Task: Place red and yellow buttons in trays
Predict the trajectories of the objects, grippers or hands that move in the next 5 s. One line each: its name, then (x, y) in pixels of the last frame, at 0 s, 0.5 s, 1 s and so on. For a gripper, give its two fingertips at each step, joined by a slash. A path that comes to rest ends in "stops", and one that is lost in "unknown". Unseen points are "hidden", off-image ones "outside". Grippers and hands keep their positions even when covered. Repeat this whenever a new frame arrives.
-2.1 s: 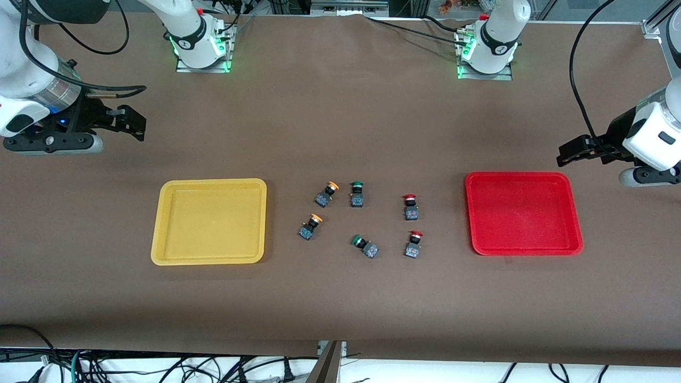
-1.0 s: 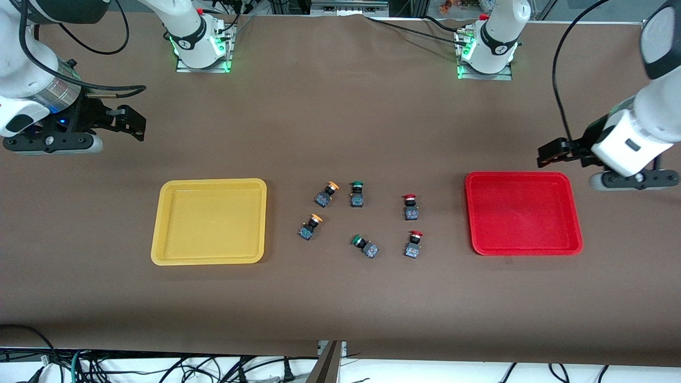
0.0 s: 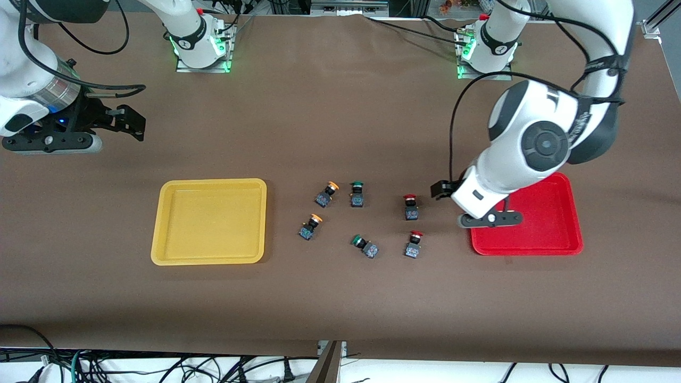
red push button: (411, 207) (411, 207) hidden hidden hidden hidden (472, 219) (500, 222) (530, 218) (554, 212) (553, 212)
yellow push button: (310, 227) (310, 227) (310, 227) (310, 227) (310, 227) (310, 227) (310, 227) (310, 227) (310, 227) (294, 225) (271, 223)
robot's left gripper: (438, 196)/(472, 195) (407, 203)/(439, 203) (387, 209)/(417, 210) (402, 212)/(430, 215) (401, 214)/(428, 217) (408, 216)/(420, 217) (431, 222)/(443, 224) (496, 232)/(509, 235) (527, 227)/(539, 230) (550, 219)/(562, 222) (536, 222)/(562, 229)
robot's right gripper: (97, 139)/(141, 138) (97, 139)/(141, 138) (97, 139)/(140, 138) (103, 152)/(146, 151) (153, 167)/(192, 163) (229, 194)/(262, 191) (277, 222)/(304, 226) (292, 228)/(317, 234) (301, 229)/(317, 233) (287, 227)/(299, 230) (217, 222)/(231, 222)

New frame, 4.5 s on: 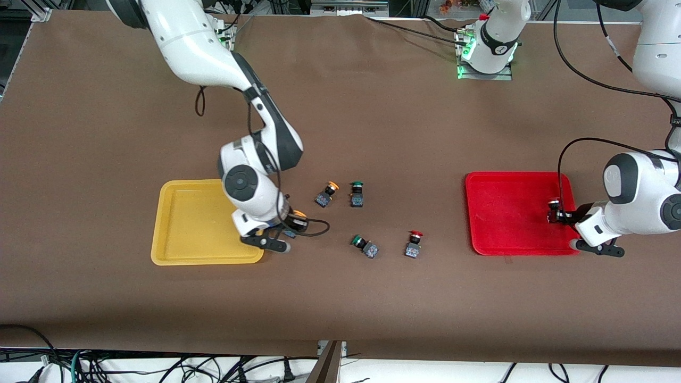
yellow push button: (294, 224) (270, 223) (246, 221) (226, 219) stops
yellow push button: (327, 195) (327, 195) (327, 195) (327, 195) (327, 195) (327, 195) hidden hidden (199, 212) stops
robot's left gripper: (550, 219)/(563, 222) (535, 223)/(561, 229) (462, 230)/(491, 238) (408, 239)/(436, 248) (402, 243)/(429, 252) (407, 247)/(420, 252) (424, 247)/(436, 251) (483, 243)/(496, 248) (497, 223)/(509, 228) (500, 212)/(513, 217) (502, 220)/(532, 231)
robot's right gripper: (285, 227)/(298, 230) (215, 222)/(230, 222) (201, 208)/(226, 209) (247, 197)/(275, 204) (307, 187)/(332, 199) (318, 187)/(339, 197) (303, 198)/(312, 202) (229, 205)/(240, 207) (192, 206)/(203, 206) (180, 211)/(210, 211) (186, 196)/(218, 197)

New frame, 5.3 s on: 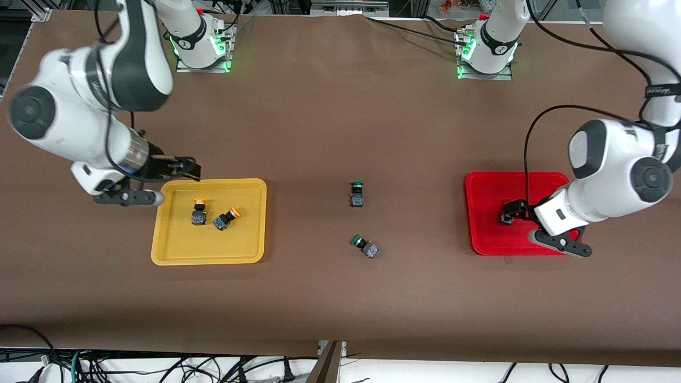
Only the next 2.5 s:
robot's left gripper: (507, 218)/(538, 228) (538, 172)/(577, 169) (550, 153)/(592, 148) (547, 143)/(590, 141) stops
robot's right gripper: (161, 176)/(196, 177) (128, 157)/(164, 156) (105, 138)/(143, 137) (100, 139)/(140, 138) (90, 144)/(132, 143) (93, 150)/(135, 150)

